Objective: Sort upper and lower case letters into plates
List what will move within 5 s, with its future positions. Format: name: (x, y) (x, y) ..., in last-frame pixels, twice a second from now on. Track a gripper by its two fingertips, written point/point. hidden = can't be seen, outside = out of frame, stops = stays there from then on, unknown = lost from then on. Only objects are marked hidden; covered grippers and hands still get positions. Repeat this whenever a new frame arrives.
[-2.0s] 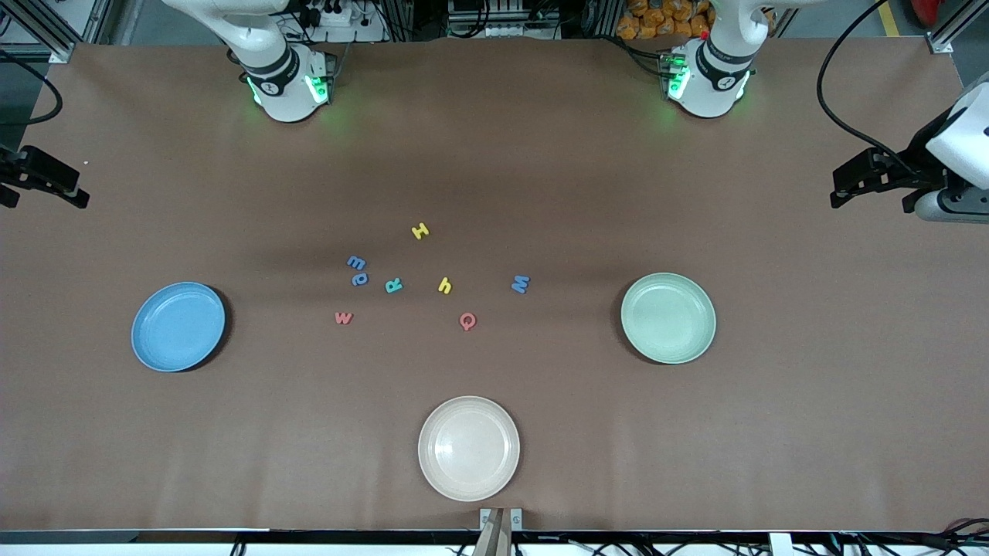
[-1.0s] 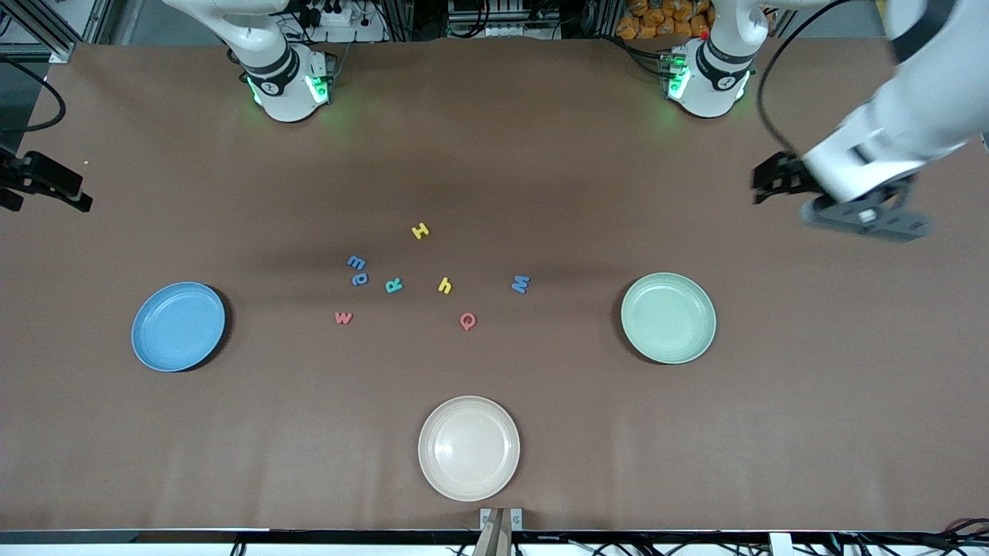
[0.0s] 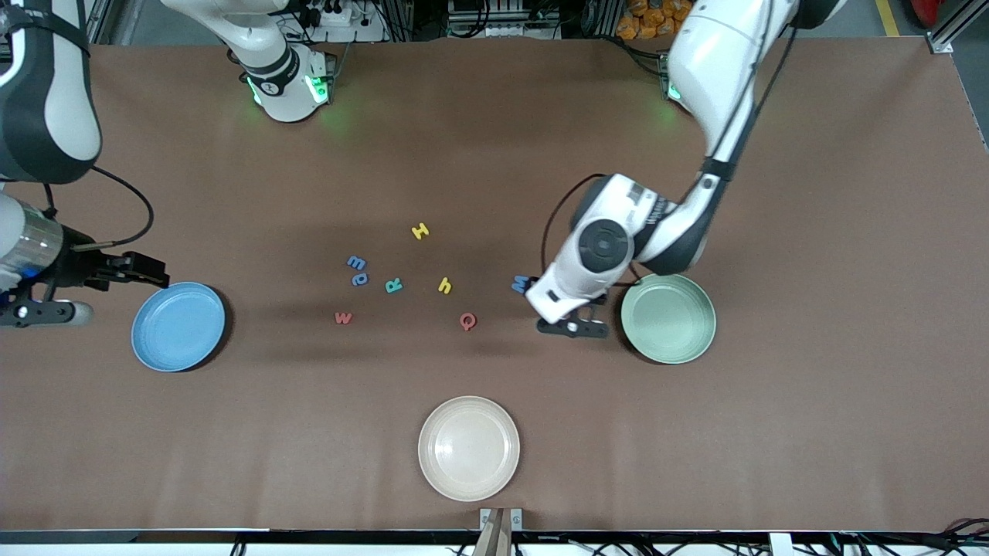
robot's left gripper: (537, 298)/(580, 301) (514, 285)/(555, 286) (509, 288)/(548, 289) (503, 278)/(541, 283) (508, 280)/(545, 290) (509, 279)/(544, 289) (512, 281)/(540, 290) stops
robot's right gripper: (113, 286)/(167, 283) (154, 309)/(205, 304) (178, 319)/(228, 320) (193, 313)/(238, 327) (225, 319)/(259, 346) (259, 323)/(273, 362) (323, 314)/(327, 353) (335, 308)/(335, 348) (344, 308)/(342, 347) stops

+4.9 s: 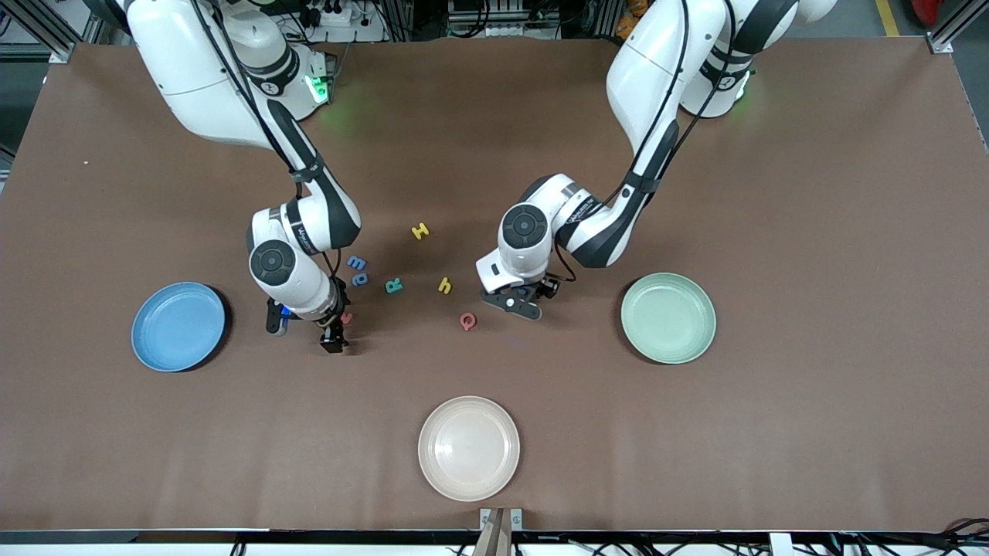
red letter w: (343, 318) (343, 318) (343, 317) (302, 318) (258, 320) (213, 320) (176, 316) (201, 320) stops
robot's left gripper: (512, 284)/(537, 294) (515, 287)/(531, 293) (517, 287)/(530, 292) (554, 292)/(568, 298) (632, 309)/(646, 319) (637, 311)/(655, 325) (604, 305)/(642, 325) (530, 304)/(572, 312) (479, 322)/(520, 330) (464, 329)/(503, 338) (457, 326)/(496, 335)
robot's right gripper: (347, 305)/(345, 343) (346, 304)/(344, 341) (338, 311)/(339, 323) (337, 312)/(337, 323) (276, 317)/(278, 330) (198, 315)/(203, 327) (167, 310)/(172, 322) (164, 297)/(182, 332) (182, 297)/(201, 335) stops

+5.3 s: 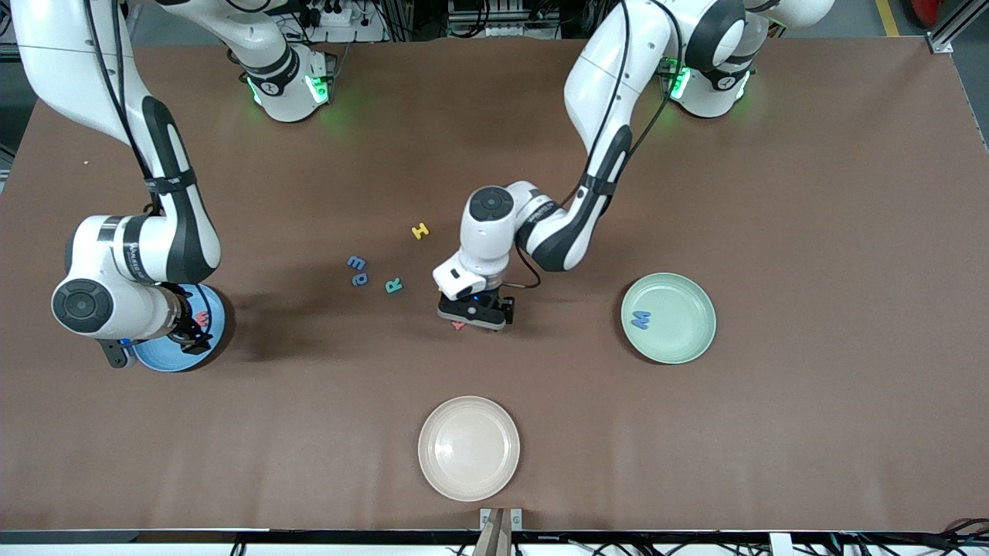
red letter Q: (459, 321) (459, 321) (459, 321) (459, 321) (459, 321) (458, 321) (459, 321) (469, 320) (484, 321) hidden hidden
robot's left gripper: (453, 319)/(493, 328) (444, 309)/(483, 320) (441, 313)/(479, 326) (442, 312)/(478, 327) (446, 315)/(470, 324) (450, 316)/(464, 322) (451, 316)/(465, 321) (463, 313)/(477, 318) (478, 316)/(492, 321) (491, 315)/(505, 322) (539, 326)/(553, 335)
robot's right gripper: (190, 299)/(208, 337) (190, 299)/(208, 337) (190, 299)/(208, 337) (192, 299)/(210, 337) (192, 299)/(210, 337) (194, 299)/(212, 337) (234, 299)/(248, 338) (278, 295)/(285, 336) (329, 288)/(333, 326) (344, 280)/(349, 317) (349, 279)/(352, 316)

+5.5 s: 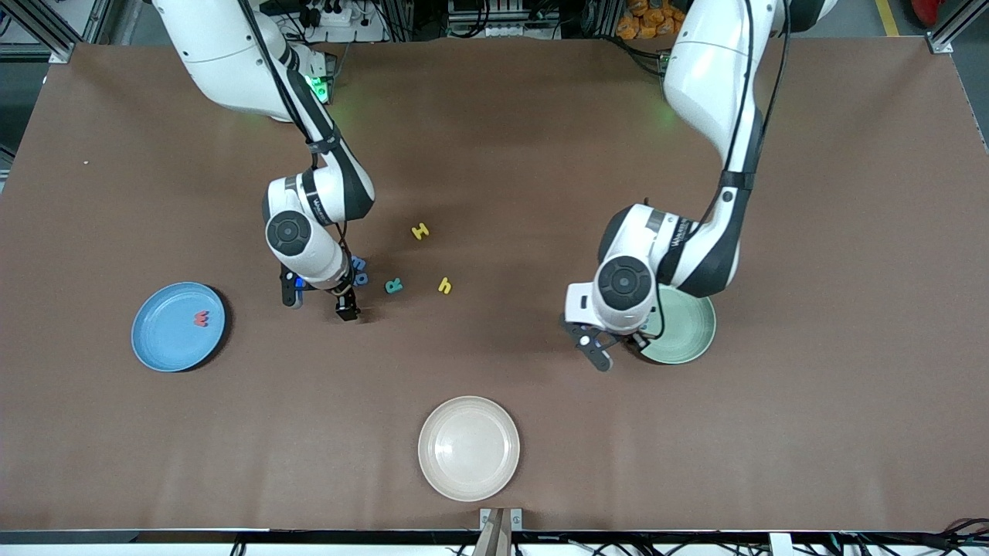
blue letter g: (360, 280) (360, 280) (360, 280) (360, 280) (360, 280) (360, 280) (361, 284) (363, 289) (382, 288) (380, 300) (322, 313)
robot's left gripper: (612, 321)/(624, 334) (662, 293)/(672, 306) (671, 283)/(690, 306) (615, 284)/(653, 306) (520, 296)/(562, 304) (454, 278)/(497, 275) (421, 262)/(463, 261) (417, 245)/(457, 256) (414, 239)/(450, 257) (423, 235)/(459, 254) (437, 227)/(473, 248)
robot's right gripper: (354, 274)/(358, 310) (361, 270)/(365, 306) (359, 273)/(362, 308) (356, 268)/(359, 304) (356, 267)/(358, 303) (358, 270)/(360, 305) (360, 276)/(362, 305) (362, 286)/(363, 299) (377, 286)/(378, 299) (399, 288)/(400, 300) (321, 313)/(323, 326)

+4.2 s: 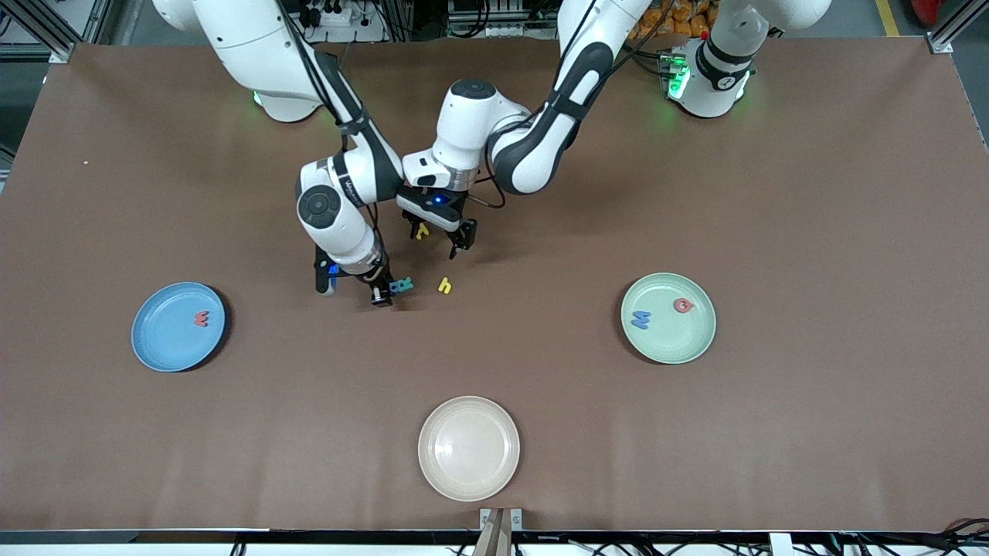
blue letter g: (393, 287) (374, 306) (287, 316) (183, 314) (165, 317) (159, 318) (159, 318) (159, 318) (159, 318) hidden hidden
robot's left gripper: (414, 238)/(450, 256) (429, 230)/(465, 250) (436, 226)/(472, 247) (424, 227)/(458, 249) (415, 230)/(447, 251) (407, 235)/(439, 254) (405, 227)/(436, 246) (410, 226)/(439, 243) (411, 229)/(433, 241) stops
robot's right gripper: (392, 283)/(393, 296) (382, 300)/(382, 313) (284, 314)/(287, 326) (180, 308)/(187, 319) (152, 302)/(167, 320) (141, 296)/(168, 327) (141, 296)/(169, 327) (141, 296)/(169, 327) (142, 296)/(169, 326) (143, 296)/(171, 326) (158, 297)/(185, 328)

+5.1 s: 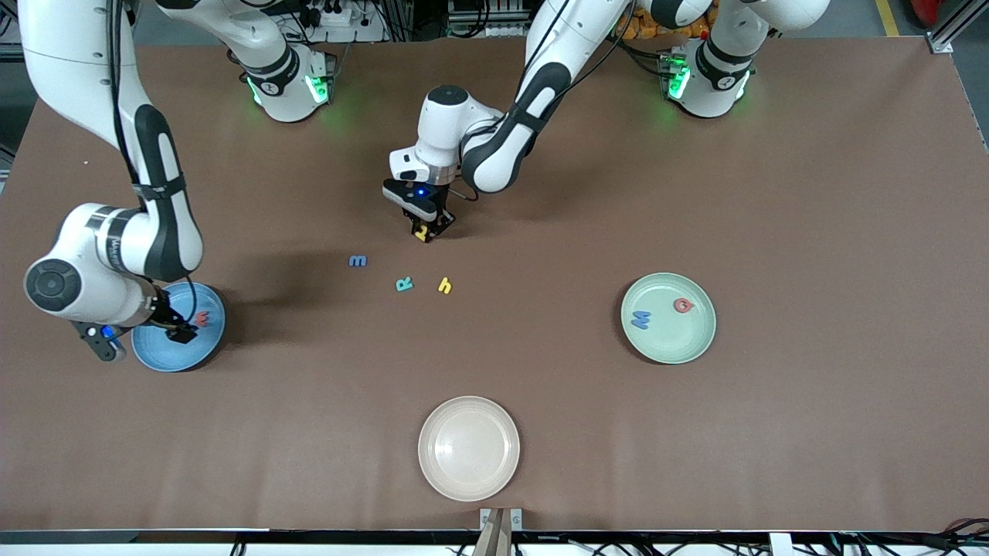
yellow capital letter H: (422, 233) (443, 247) hidden hidden hidden hidden hidden hidden hidden (666, 323) (666, 323)
robot's left gripper: (414, 233)/(426, 239) (438, 247)/(449, 253) (463, 258)/(474, 265) (517, 280)/(528, 288) (601, 305)/(612, 317) (664, 316)/(675, 329) (654, 305)/(683, 337) (644, 331)/(680, 360) (605, 347)/(647, 363) (566, 351)/(609, 353) (585, 362)/(629, 363)
robot's right gripper: (169, 298)/(195, 330) (220, 294)/(242, 326) (258, 278)/(276, 311) (290, 256)/(301, 292) (317, 254)/(321, 292) (348, 251)/(346, 288) (367, 252)/(366, 287) (366, 249)/(364, 284) (362, 247)/(361, 283) (360, 247)/(359, 283) (360, 256)/(360, 279)

